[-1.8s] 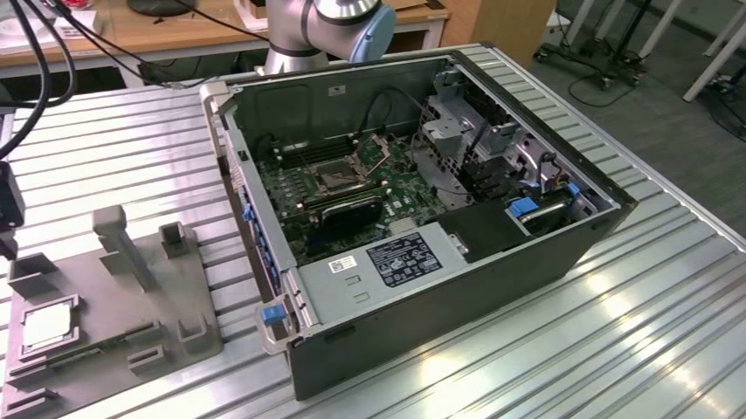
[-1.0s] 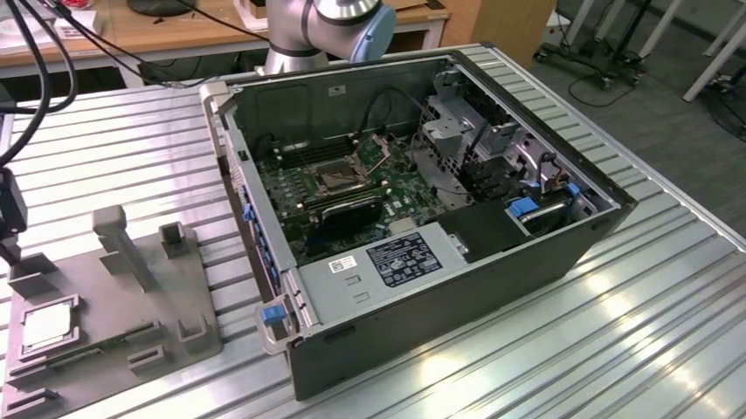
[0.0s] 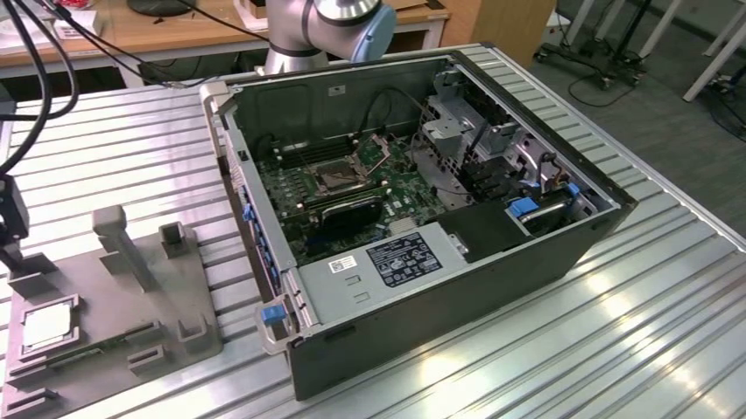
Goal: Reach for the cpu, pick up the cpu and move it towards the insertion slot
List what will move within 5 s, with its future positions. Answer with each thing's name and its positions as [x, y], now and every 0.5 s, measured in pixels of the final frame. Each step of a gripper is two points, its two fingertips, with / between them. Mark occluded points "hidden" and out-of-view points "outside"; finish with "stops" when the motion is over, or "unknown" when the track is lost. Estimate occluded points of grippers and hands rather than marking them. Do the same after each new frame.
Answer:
black robot gripper: [19, 270]/[0, 286] [20, 273]/[0, 289] [20, 275]/[0, 291] [21, 277]/[0, 293] [22, 279]/[0, 296] [24, 282]/[0, 298] [25, 284]/[0, 300] [27, 286]/[0, 303] stops

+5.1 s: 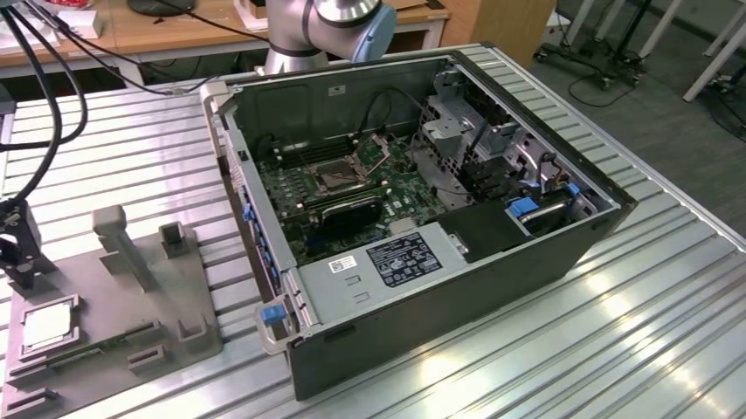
black robot gripper: [29, 290]/[0, 306] [30, 291]/[0, 307] [32, 292]/[0, 309] [35, 294]/[0, 311] [37, 297]/[0, 313] [39, 298]/[0, 315] [40, 299]/[0, 315] [40, 299]/[0, 315] [41, 300]/[0, 316] [43, 303]/[0, 319] [47, 308]/[0, 324]

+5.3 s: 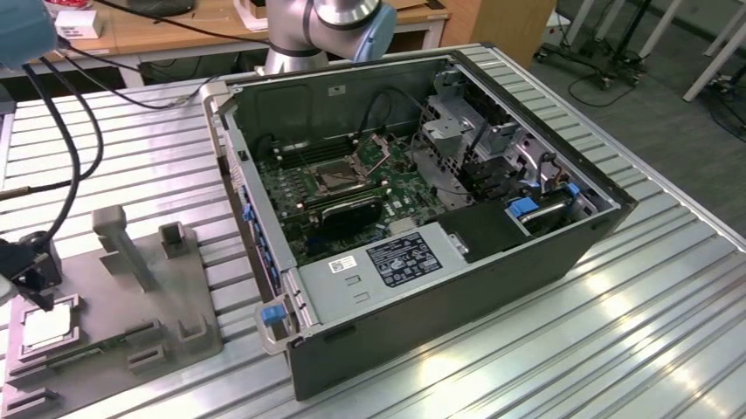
black robot gripper: [50, 311]/[0, 327] [58, 312]/[1, 329] [66, 314]/[3, 330] [72, 317]/[9, 333] [76, 320]/[13, 336] [79, 321]/[16, 338] [81, 323]/[19, 339] [81, 323]/[20, 339] [80, 324]/[21, 340] stops

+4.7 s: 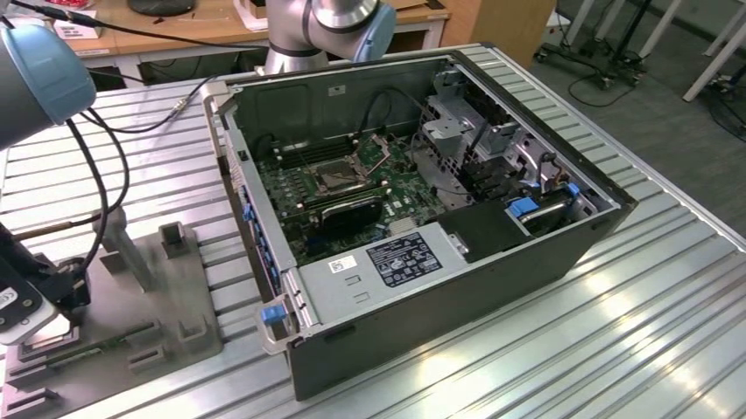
silver square CPU: [48, 325] [48, 325] [48, 325] [47, 324] [46, 323] [44, 321] [41, 318] stops
black robot gripper: [76, 325]/[22, 340] [74, 325]/[23, 340] [73, 325]/[23, 340] [73, 324]/[22, 339] [72, 323]/[21, 338] [71, 321]/[19, 336] [67, 318]/[16, 333] stops

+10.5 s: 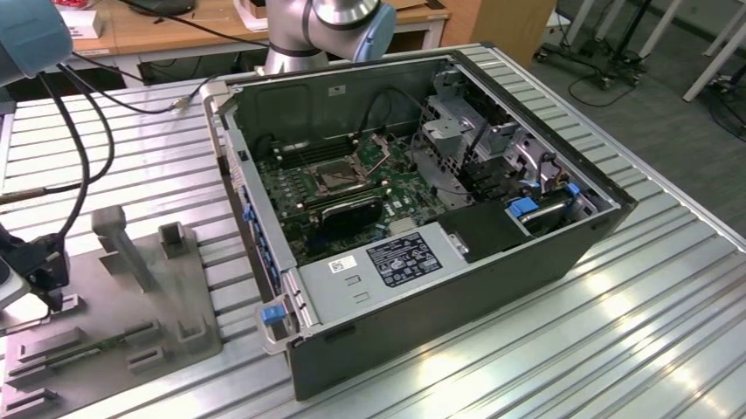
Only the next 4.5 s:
silver square CPU: [24, 305] [23, 303] [21, 301] [20, 300] [18, 299] [16, 298] stops

